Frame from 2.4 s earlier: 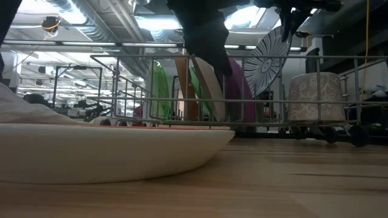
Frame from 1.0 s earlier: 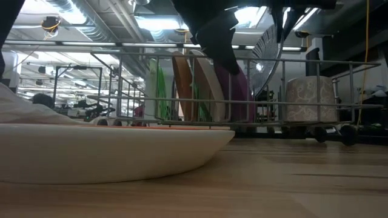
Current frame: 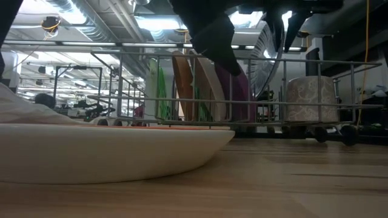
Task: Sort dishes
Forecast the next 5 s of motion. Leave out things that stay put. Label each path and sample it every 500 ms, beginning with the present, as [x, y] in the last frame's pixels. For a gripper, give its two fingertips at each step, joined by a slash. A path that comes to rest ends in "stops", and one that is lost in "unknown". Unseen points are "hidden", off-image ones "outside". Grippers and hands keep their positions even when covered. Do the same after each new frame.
black and white striped plate: [266, 61] [262, 68] [257, 76] [252, 79] [248, 81] stops
robot's left gripper: [235, 79]/[235, 80] [236, 76]/[236, 78] [240, 73]/[240, 75] [236, 76]/[236, 79] [237, 75]/[237, 77] [233, 77]/[235, 82] [234, 67]/[236, 76] [233, 35]/[237, 42] outside outside outside
robot's right gripper: [280, 52]/[286, 52] [275, 52]/[282, 52] [276, 51]/[283, 52] [283, 48]/[290, 49] [285, 40]/[292, 41] [284, 39]/[291, 41] [284, 39]/[290, 40] [283, 39]/[289, 40] [276, 36]/[282, 38] outside [243, 31]/[254, 38]

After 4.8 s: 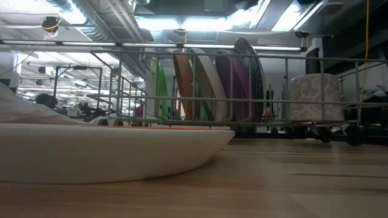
orange patterned plate: [100, 140] [100, 140] [100, 140] [100, 140] [103, 136] [106, 135] [116, 127] [120, 116] [114, 106] [108, 112] [92, 108]
white plate: [91, 153] [91, 153] [91, 153] [91, 153] [91, 153] [91, 153] [91, 153] [91, 153] [91, 153] [89, 153] [77, 155]
robot's left gripper: outside [7, 99]/outside [34, 104]/outside [37, 102]/outside [43, 108]/outside [67, 113]/[17, 130] [86, 129]/[38, 151] [103, 130]/[61, 151] [114, 128]/[76, 148] [111, 130]/[71, 150] [111, 129]/[69, 149]
robot's right gripper: outside/[244, 6] [228, 48]/[241, 57] [221, 70]/[235, 77] [216, 77]/[230, 84] [239, 91]/[252, 96] [227, 111]/[239, 115] [222, 110]/[235, 115] [214, 107]/[227, 112] [202, 97]/[217, 104] [188, 111]/[201, 118] [166, 105]/[180, 114]

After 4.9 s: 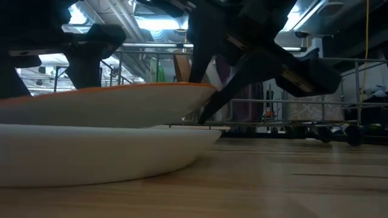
orange patterned plate: [96, 112] [76, 96] [65, 94] [61, 88] [109, 67] hidden hidden hidden [273, 1] [285, 42] [286, 52]
white plate: [80, 154] [68, 157] [61, 156] [54, 155] stops
robot's left gripper: [111, 129]/[69, 149] [112, 127]/[70, 147] [108, 85]/[70, 95] [98, 55]/[75, 56] outside outside outside outside outside outside outside
robot's right gripper: [173, 109]/[185, 117] [163, 96]/[167, 100] [147, 87]/[148, 88] [145, 77]/[145, 77] [188, 22]/[188, 22] outside outside outside outside [322, 30]/[322, 30] [311, 41]/[311, 41]

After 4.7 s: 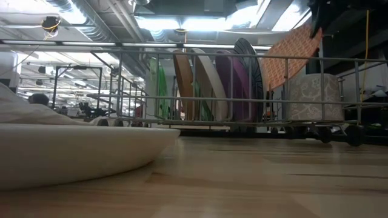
orange patterned plate: [290, 59] [283, 47] [282, 48] [284, 58] [285, 64] [285, 63] [283, 63] [282, 63] [282, 60] [280, 57] [277, 57]
grey wire dish rack: [238, 92] [238, 92] [238, 92] [238, 92] [238, 92] [238, 92] [237, 92] [236, 92] [236, 92] [232, 91] [229, 90]
robot's left gripper: outside outside outside [120, 0]/outside [120, 2]/[120, 1] [133, 42]/[133, 42] [150, 63]/[149, 63] [156, 67]/[156, 67] [160, 64]/[160, 65] [159, 65]/[159, 65] [165, 76]/[165, 76]
robot's right gripper: [315, 38]/[315, 38] [308, 29]/[308, 29] [302, 28]/[302, 28] [307, 41]/[307, 41] [308, 45]/[308, 45] [308, 42]/[308, 42] [306, 44]/[306, 44] [305, 48]/[305, 48] [307, 49]/[307, 49] [300, 36]/[300, 36] [301, 38]/[301, 38]

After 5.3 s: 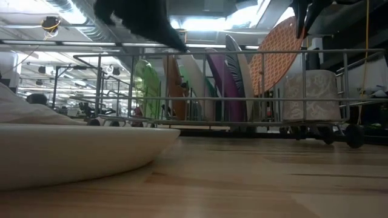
orange patterned plate: [276, 58] [276, 58] [276, 58] [278, 58] [279, 56] [274, 52] [270, 45] [267, 41] [275, 47] [280, 49] [279, 49]
robot's left gripper: [185, 57]/[184, 57] [223, 9]/[223, 8] [219, 41]/[219, 42] [230, 62]/[231, 62] [231, 65]/[231, 65] [233, 67]/[233, 67] stops
robot's right gripper: [301, 38]/[301, 38] [301, 38]/[301, 38] [301, 38]/[301, 38] [302, 38]/[302, 38] [304, 36]/[304, 36] [296, 33]/[296, 33] [289, 24]/[289, 24] [289, 23]/[289, 23] [300, 30]/[300, 30] [309, 27]/[309, 27] [308, 28]/[308, 28]

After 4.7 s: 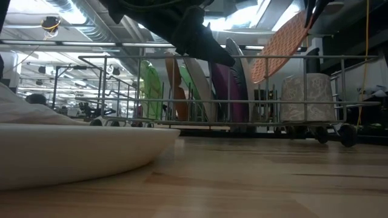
orange patterned plate: [279, 48] [279, 50] [280, 53] [284, 56] [285, 56] [283, 58] [280, 59] [275, 62] [273, 61] [268, 65] [265, 71]
robot's right gripper: [308, 28]/[308, 28] [307, 30]/[307, 30] [306, 32]/[306, 32] [317, 39]/[317, 39] [314, 41]/[314, 41] [314, 39]/[314, 39] [310, 42]/[310, 42] [298, 47]/[298, 47] [291, 47]/[291, 47] [284, 58]/[285, 58] [278, 59]/[280, 60]

